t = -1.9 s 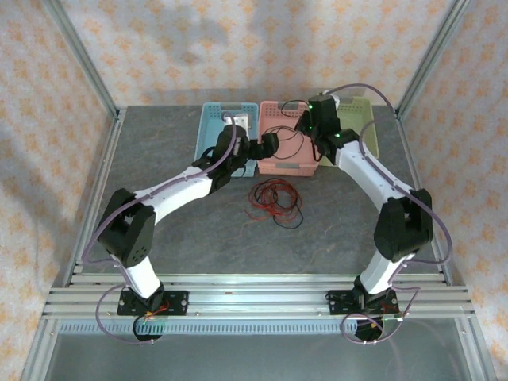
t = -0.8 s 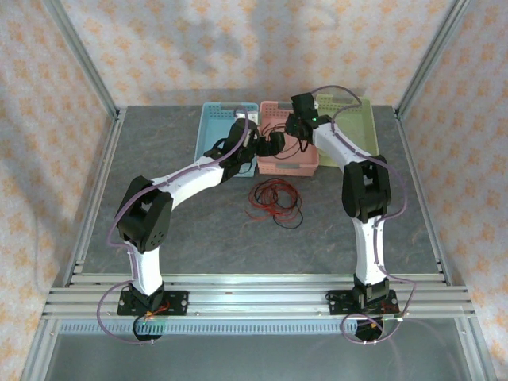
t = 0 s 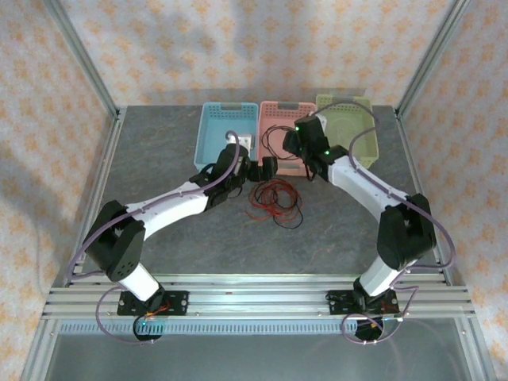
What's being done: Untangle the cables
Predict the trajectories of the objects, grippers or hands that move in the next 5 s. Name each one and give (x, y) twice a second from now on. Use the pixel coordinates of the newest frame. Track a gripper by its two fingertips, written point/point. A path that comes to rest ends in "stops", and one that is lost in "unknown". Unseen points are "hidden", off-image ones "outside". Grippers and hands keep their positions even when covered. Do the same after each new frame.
short red cable: (270, 200) (270, 200) (270, 200) (270, 200) (268, 204) (264, 210) (264, 211) (264, 211) (264, 211) (261, 208) (258, 204)
red cable: (275, 198) (275, 198) (275, 198) (275, 198) (273, 202) (269, 210) stops
red cable: (278, 199) (278, 199) (278, 199) (278, 199) (276, 205) (272, 213) stops
red cable: (273, 199) (273, 199) (273, 199) (273, 199) (270, 204) (266, 211) stops
black cable: (284, 208) (284, 208) (284, 208) (284, 208) (283, 214) (281, 225) (280, 227) (280, 227) (280, 227) (283, 225) (286, 221)
black cable: (272, 195) (272, 195) (272, 195) (272, 195) (271, 200) (269, 209) stops
robot's left gripper: (246, 158)/(273, 159) (251, 188)/(276, 190) (249, 201)/(271, 200) (249, 202)/(271, 200) (235, 200)/(257, 196) (231, 204)/(245, 201) (236, 203)/(243, 202) (242, 207)/(247, 207) (245, 212)/(251, 212) (246, 211)/(246, 211) (233, 189)/(233, 189)
robot's right gripper: (292, 139)/(309, 144) (304, 177)/(314, 179) (296, 195)/(304, 197) (292, 191)/(300, 193) (295, 198)/(298, 198) (291, 210)/(291, 210) (296, 208)/(296, 208) (296, 208)/(296, 208) (296, 209)/(296, 209) (297, 208)/(297, 208) (305, 207)/(305, 207)

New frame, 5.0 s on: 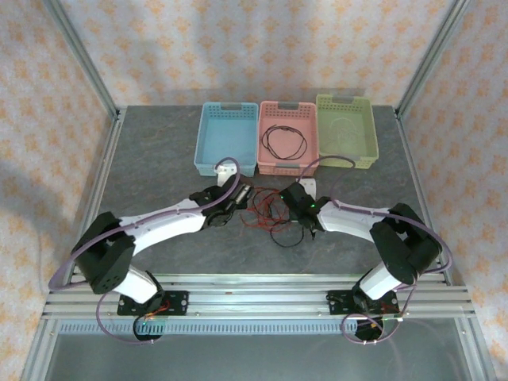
short red cable: (258, 204) (234, 177) (232, 166) (246, 165) (259, 164) (266, 166) (282, 157) (285, 151) (262, 133) (239, 122) (237, 134)
red cable: (266, 210) (263, 206) (261, 204) (262, 204) (262, 203) (262, 203) (257, 203) stops
robot's left gripper: (233, 189)/(233, 189) (208, 165)/(208, 165) (218, 144)/(218, 144) (237, 142)/(237, 142) (254, 152)/(254, 152) (259, 156)/(259, 157) (250, 151)/(263, 159) (238, 154)/(254, 160) (211, 137)/(224, 136) (193, 137)/(204, 133) (198, 144)/(208, 140)
robot's right gripper: (305, 207)/(305, 207) (308, 208)/(308, 208) (300, 184)/(319, 186) (289, 168)/(313, 167) (273, 161)/(292, 151) (272, 153)/(278, 149) (295, 143)/(295, 143) (309, 142)/(309, 142) (286, 118)/(286, 118) (257, 105)/(257, 105) (250, 121)/(254, 121)

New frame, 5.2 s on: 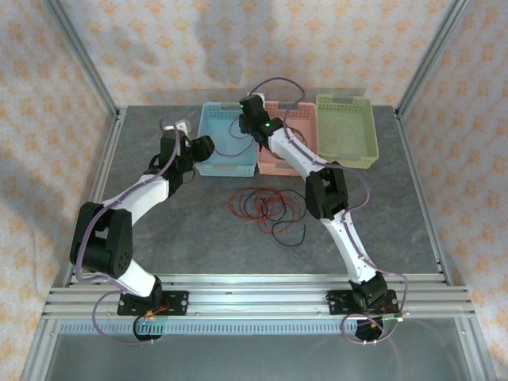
red cable: (256, 203) (256, 203) (256, 203) (256, 203) (256, 203) (256, 203) (256, 203) (256, 203) (260, 200) (268, 187) (275, 175)
robot's left gripper: (200, 145)/(210, 140) (215, 156)/(227, 154) (224, 181)/(236, 180) (229, 197)/(239, 196) (233, 200)/(243, 199) (234, 199)/(243, 198) (235, 200)/(244, 199) (235, 201)/(244, 200) (236, 202)/(247, 200) (238, 202)/(248, 201) (241, 203)/(252, 201)
robot's right gripper: (247, 120)/(253, 120) (248, 117)/(256, 117) (267, 160)/(275, 160) (279, 187)/(286, 187) (262, 199)/(269, 200) (257, 198)/(263, 199) (255, 200)/(260, 200) (257, 200)/(258, 200) (262, 194)/(262, 194) (268, 181)/(268, 181) (283, 156)/(283, 156)

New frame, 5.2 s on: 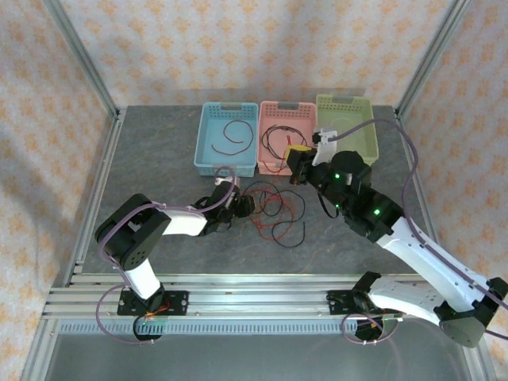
red cable: (278, 170) (296, 156) (308, 148) (297, 156) (285, 162) (275, 166) (269, 164) (266, 164) (260, 161) (240, 134) (230, 117)
robot's left gripper: (241, 203)/(252, 202) (241, 204)/(251, 202) (237, 203)/(249, 201) (209, 168)/(228, 164) (198, 151)/(218, 149) (222, 138)/(238, 146) (251, 148)/(262, 158) (262, 152)/(264, 153) (259, 148)/(260, 149) (218, 120)/(219, 120) (217, 114)/(217, 114)
robot's right gripper: (290, 148)/(290, 148) (306, 138)/(306, 138) (319, 130)/(319, 130) (301, 139)/(301, 139) (285, 149)/(285, 149) (272, 155)/(272, 155) (270, 154)/(270, 154) (273, 156)/(273, 156) (276, 157)/(282, 150) (288, 150)/(303, 145) (274, 149)/(286, 147)

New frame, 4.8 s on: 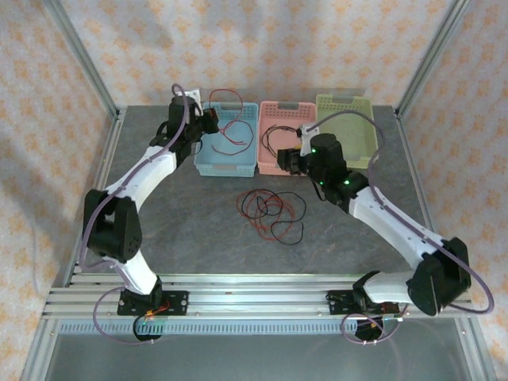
red cable: (227, 117) (235, 117) (236, 133) stops
red cable: (273, 217) (273, 217) (273, 217) (273, 217) (273, 217) (273, 217) (273, 217) (273, 217) (274, 212) (276, 205) (279, 194)
black cable: (261, 204) (261, 204) (261, 204) (261, 204) (261, 204) (261, 204) (261, 204) (261, 204) (263, 202) (265, 199) (268, 197)
robot's left gripper: (214, 113)/(214, 113) (222, 115)/(222, 115) (217, 124)/(225, 122) (220, 127)/(229, 125) (240, 173)/(249, 175) (245, 208)/(253, 210) (247, 209)/(255, 210) (248, 208)/(256, 210) (249, 208)/(256, 210) (245, 181)/(252, 182) (253, 178)/(261, 182)
robot's right gripper: (281, 151)/(295, 149) (259, 138)/(270, 138) (257, 139)/(267, 140) (264, 151)/(274, 151) (278, 186)/(288, 186) (286, 204)/(295, 203) (288, 204)/(296, 203) (289, 206)/(296, 205) (290, 204)/(292, 203) (294, 185)/(294, 185) (301, 169)/(301, 169)

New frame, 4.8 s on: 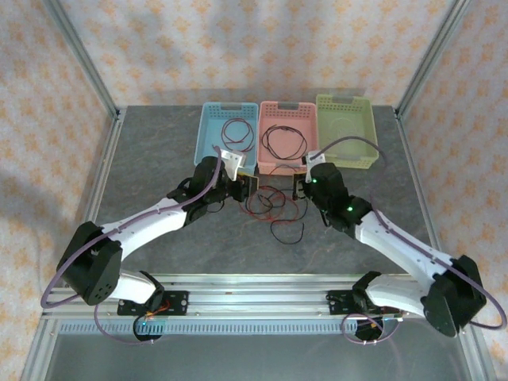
red cable: (277, 200) (283, 184) (283, 184) (285, 182) (281, 172) (276, 161) (278, 155) (263, 139) (235, 121) (226, 119) (229, 121)
robot's left gripper: (249, 177)/(257, 180) (263, 182)/(270, 186) (274, 184)/(278, 187) (280, 183)/(280, 183) (271, 175)/(271, 175) (265, 160)/(265, 160) (267, 152)/(268, 152) (255, 135)/(256, 136) (221, 120)/(221, 120) (213, 113)/(213, 113) (218, 112)/(218, 112)
robot's right gripper: (298, 175)/(298, 175) (301, 165)/(301, 165) (302, 164)/(302, 164) (305, 164)/(305, 164) (321, 162)/(339, 166) (295, 189)/(311, 192) (275, 185)/(289, 188) (271, 191)/(282, 194) (284, 179)/(296, 180) (279, 151)/(292, 151) (263, 133)/(274, 134)

